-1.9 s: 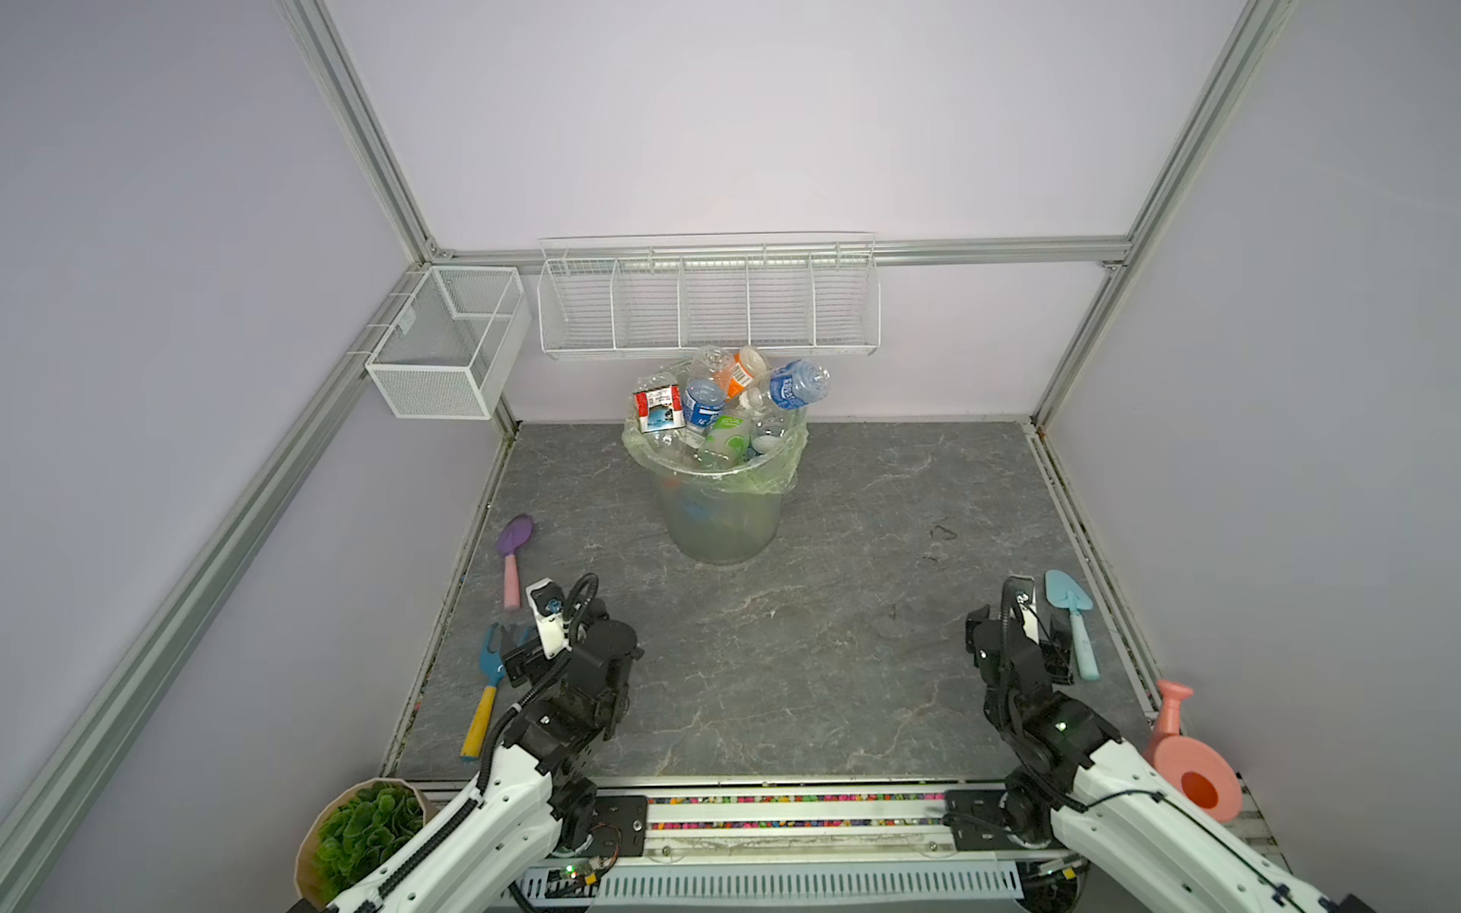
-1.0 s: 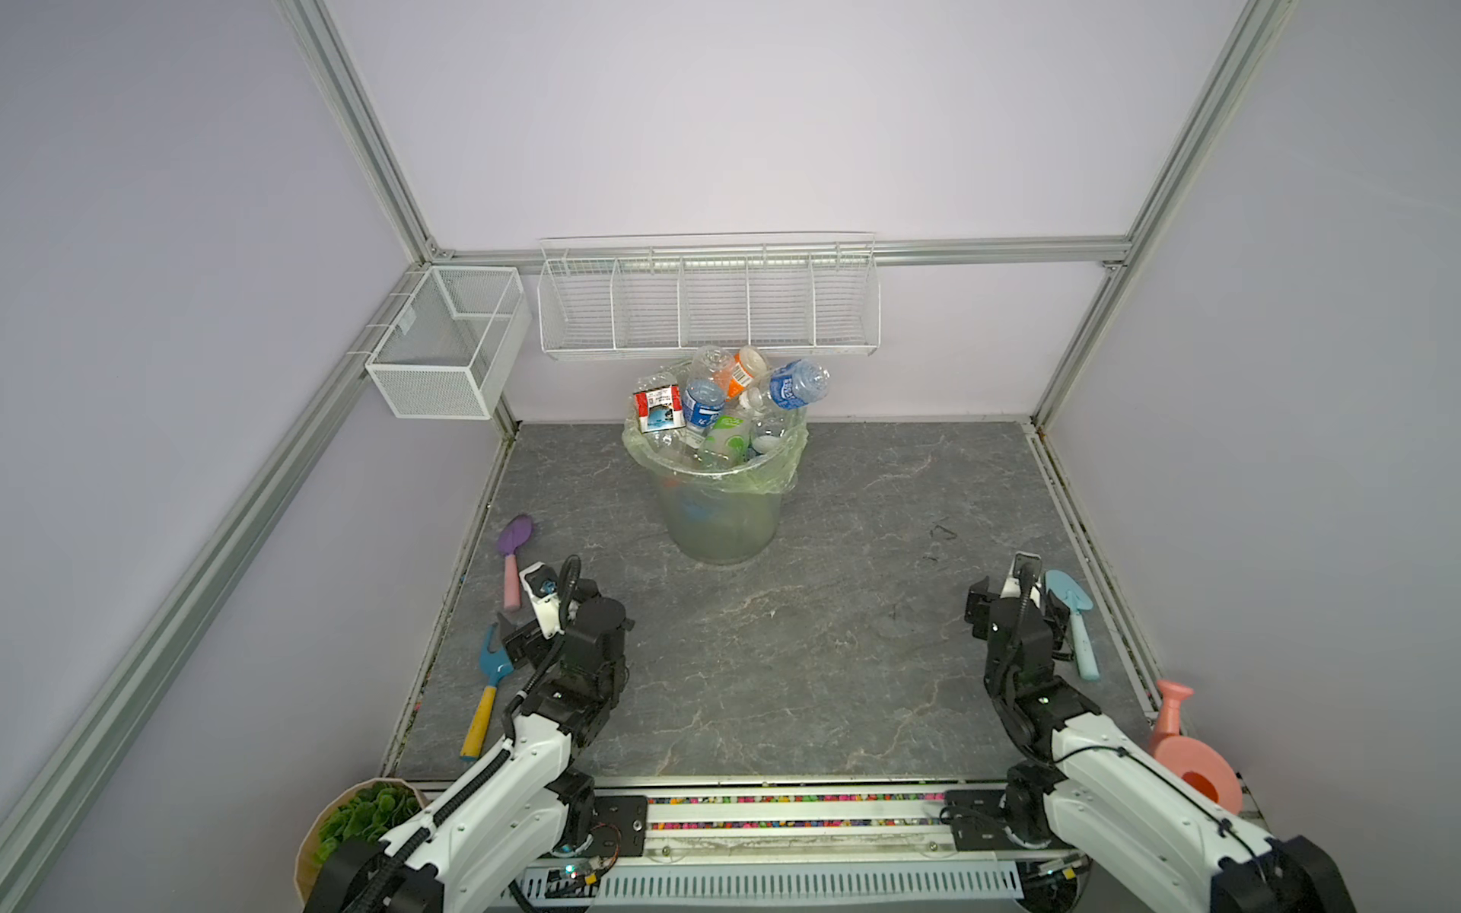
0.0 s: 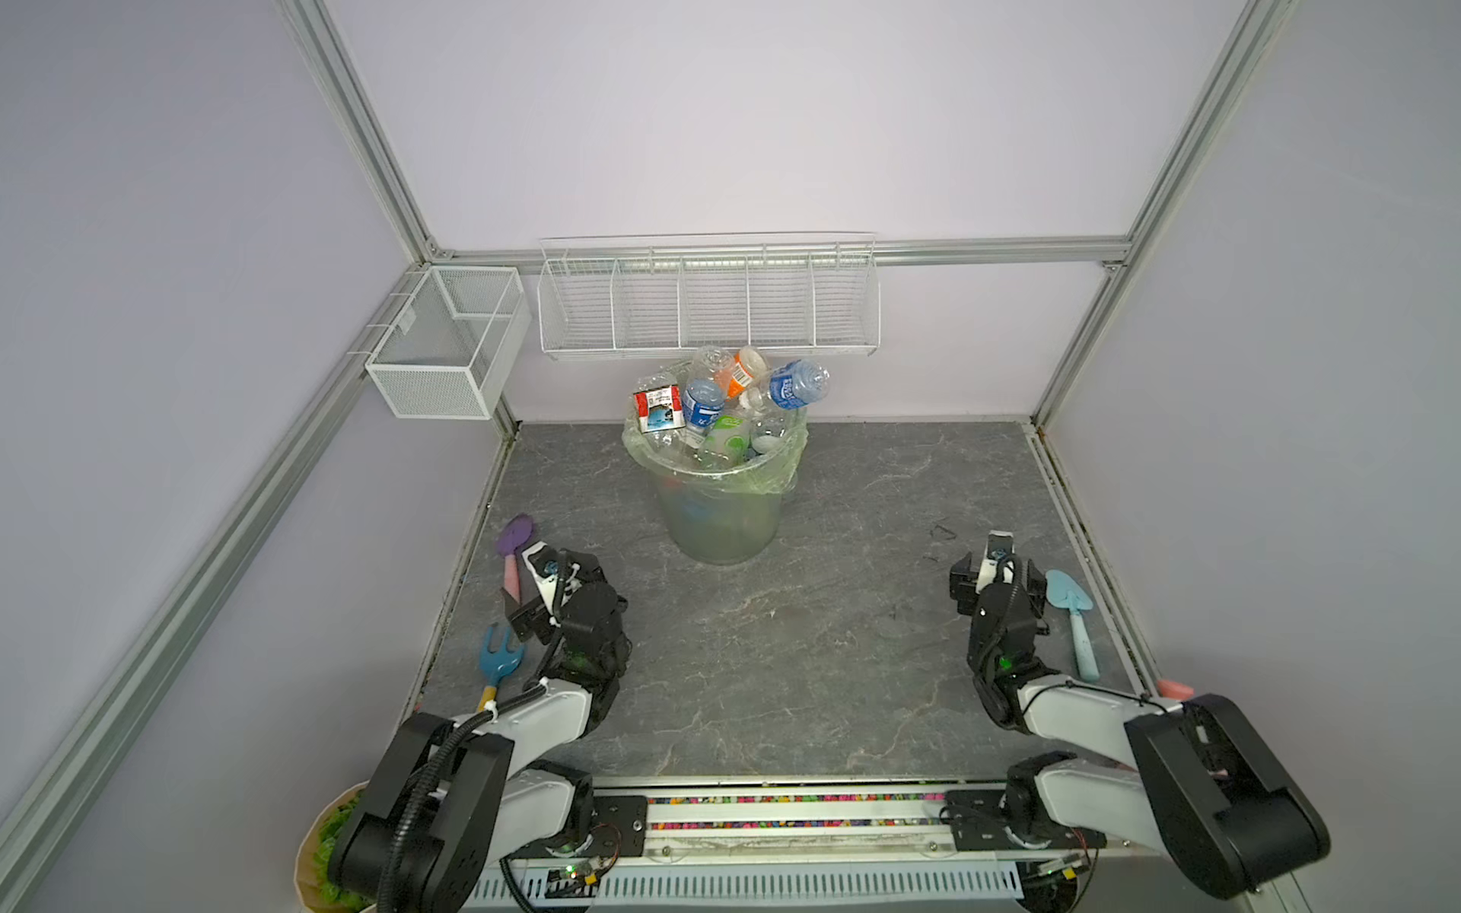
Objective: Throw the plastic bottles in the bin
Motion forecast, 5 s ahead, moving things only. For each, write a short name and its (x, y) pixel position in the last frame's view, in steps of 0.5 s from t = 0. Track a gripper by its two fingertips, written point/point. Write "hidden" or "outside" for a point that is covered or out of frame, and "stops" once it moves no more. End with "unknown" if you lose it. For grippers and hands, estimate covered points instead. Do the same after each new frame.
robot's left gripper: (504, 590)/(562, 554) (508, 595)/(567, 561) (512, 591)/(570, 559) (553, 571)/(614, 559) (560, 566)/(621, 559) (555, 561)/(615, 551) (538, 541)/(596, 526) (550, 547)/(608, 536) stops
robot's right gripper: (970, 555)/(1026, 562) (963, 558)/(1017, 563) (951, 552)/(1005, 554) (947, 554)/(1000, 554) (939, 558)/(991, 553) (951, 531)/(1001, 529) (951, 538)/(1000, 538) (941, 542)/(988, 538) stops

